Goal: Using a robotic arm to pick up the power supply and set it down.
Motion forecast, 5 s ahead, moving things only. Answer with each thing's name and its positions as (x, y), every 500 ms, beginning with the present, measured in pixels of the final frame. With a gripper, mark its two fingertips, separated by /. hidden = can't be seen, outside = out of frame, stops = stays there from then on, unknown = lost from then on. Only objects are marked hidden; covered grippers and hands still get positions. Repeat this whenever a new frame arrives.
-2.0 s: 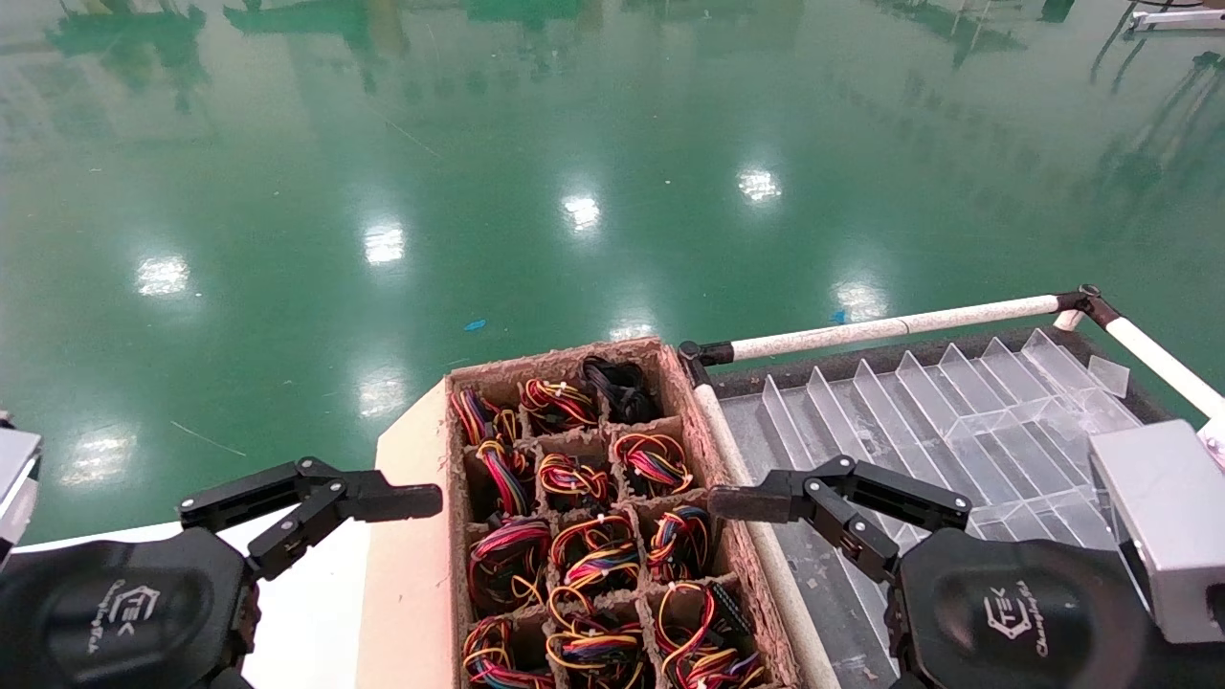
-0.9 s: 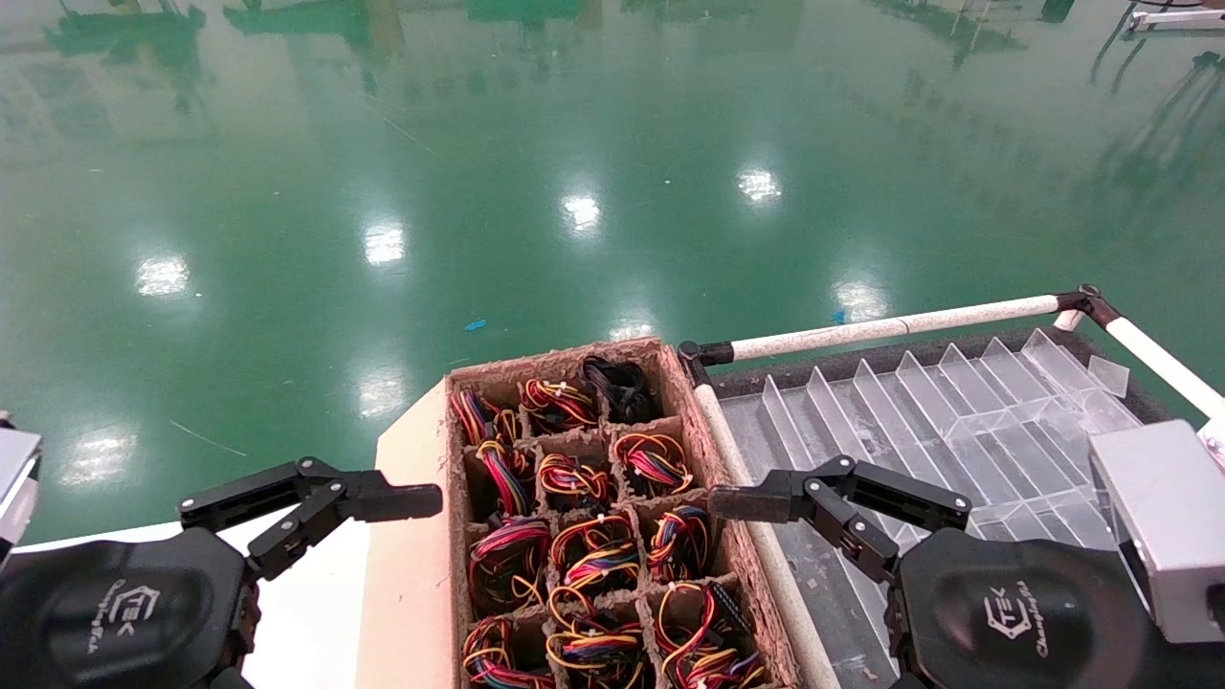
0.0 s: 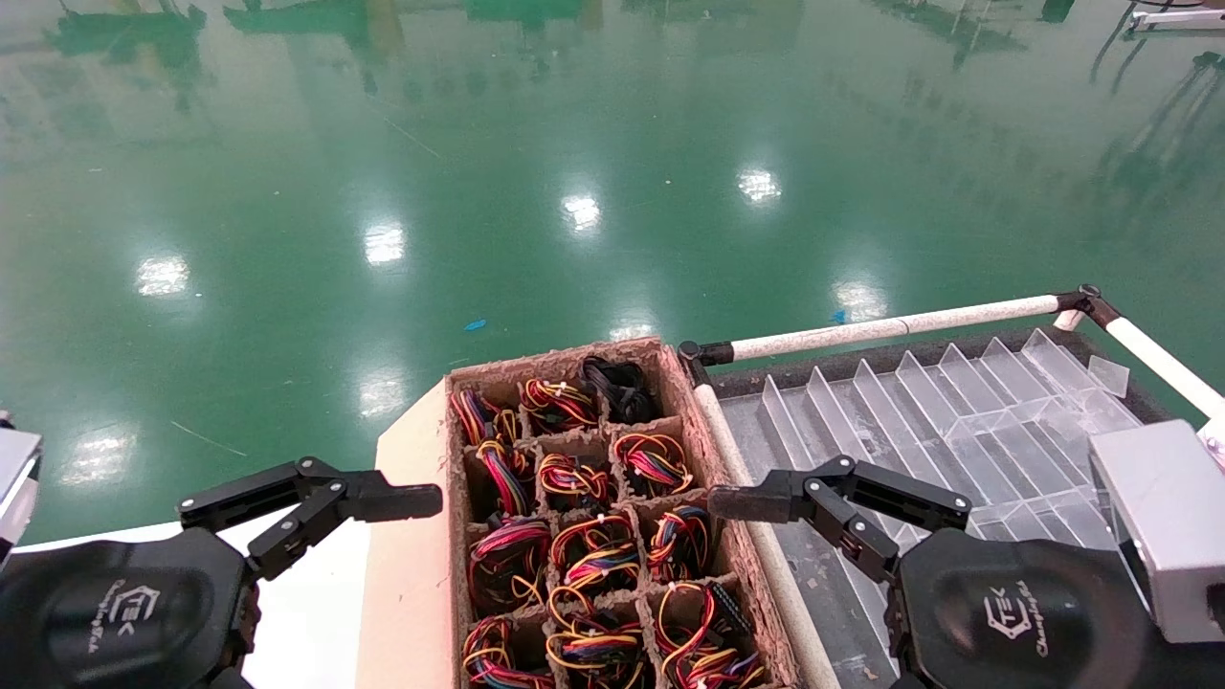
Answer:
robot's left gripper: outside/(439, 500) outside/(439, 500) outside/(442, 503) (456, 679)/(457, 523) (473, 625)/(472, 561) (476, 599)/(476, 584) (475, 606)/(475, 578) (468, 645)/(468, 546) outside/(450, 512) outside/(439, 500) outside/(439, 499)
robot's right gripper: outside/(723, 548) outside/(723, 548) outside/(723, 548) outside/(723, 548) outside/(723, 548) outside/(727, 544) outside/(748, 557) outside/(742, 582) (706, 687)/(720, 592) (699, 685)/(709, 620) (700, 678)/(704, 654)

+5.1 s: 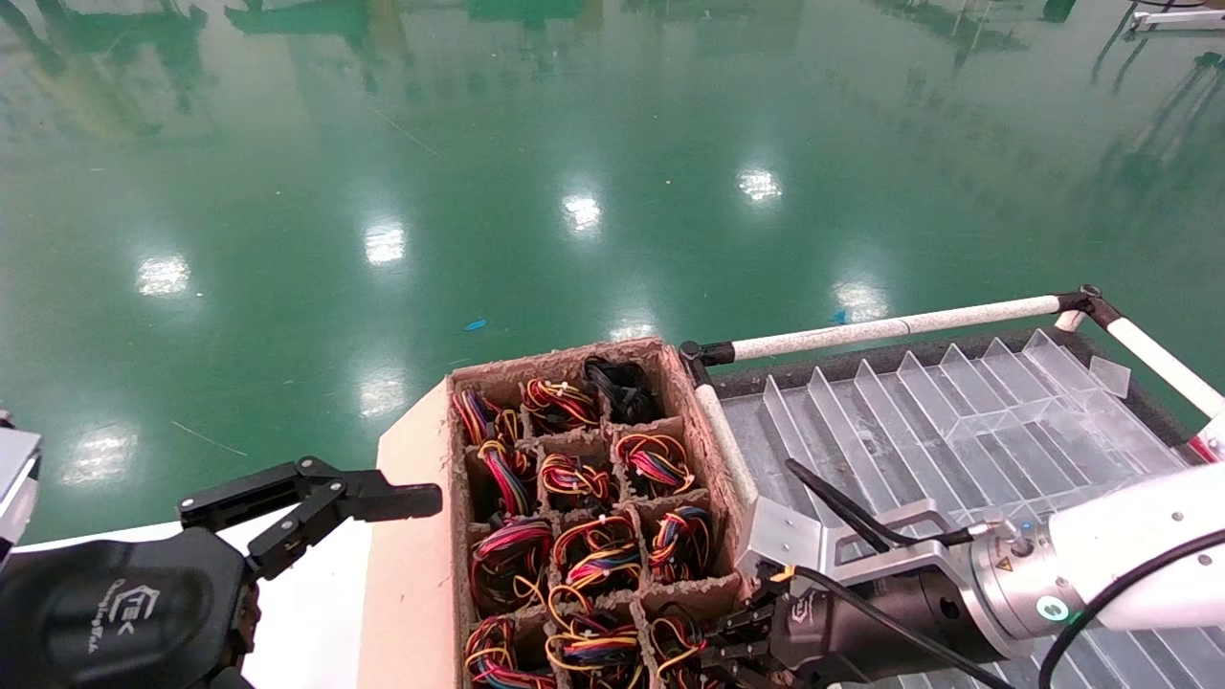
gray power supply with colored wires: (708, 655) (708, 655) (708, 655) (709, 655) (712, 656) (716, 656) (715, 657) (710, 658) (701, 649) (680, 578) (681, 402)
robot's right gripper: (700, 670)/(703, 652) (696, 634)/(697, 629) (703, 634)/(704, 629) (698, 650)/(701, 638) (705, 684)/(713, 643) outside/(723, 633) (717, 679)/(721, 638) (703, 657)/(704, 645) (681, 595)/(682, 589) (673, 457)/(673, 452) (697, 283)/(698, 277)

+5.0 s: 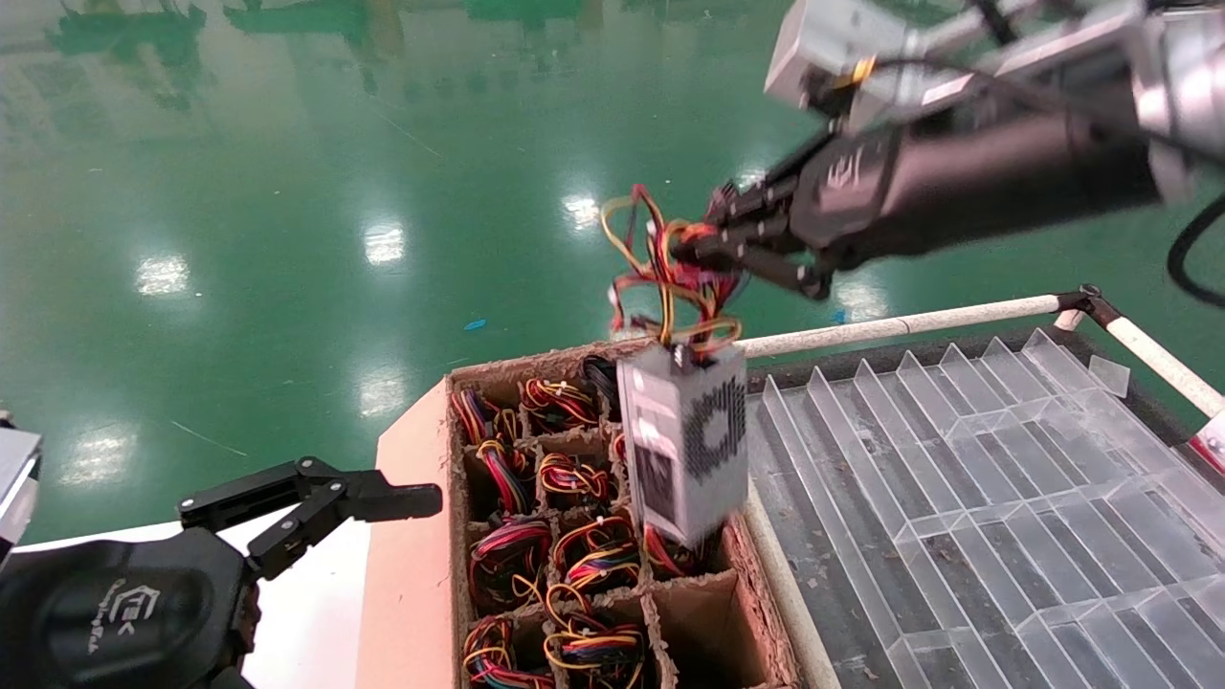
gray power supply with colored wires: (681, 402) (739, 318) (808, 352) (798, 341) (785, 345) (772, 349) (762, 355) (760, 367) (762, 379) stops
robot's right gripper: (697, 283)/(698, 277) (753, 221)/(754, 216) (795, 257)/(795, 251) (793, 254)/(791, 249) (748, 274)/(746, 270) (744, 289)/(742, 285) (771, 290)/(769, 286) (763, 312)/(762, 308) (768, 312)/(767, 308) (771, 310)/(769, 304) (773, 308)/(766, 284)

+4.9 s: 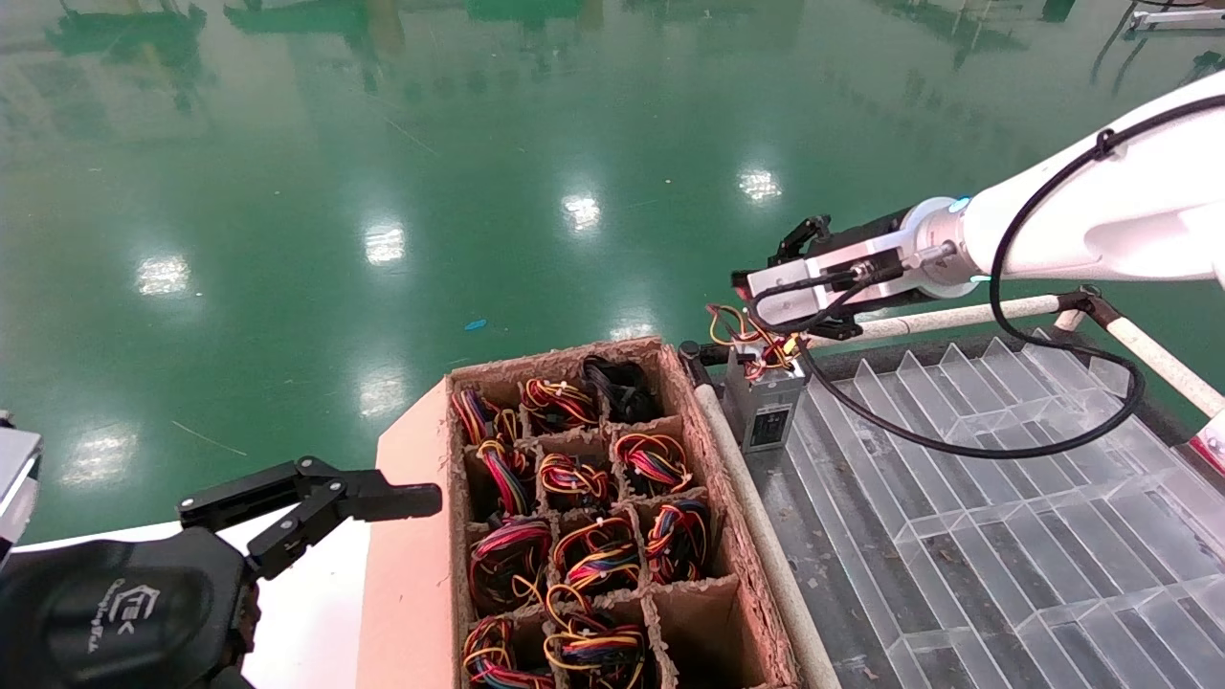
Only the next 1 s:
robot's right gripper: (772, 309)/(766, 290) (777, 291)/(764, 242) (755, 296)/(749, 224)

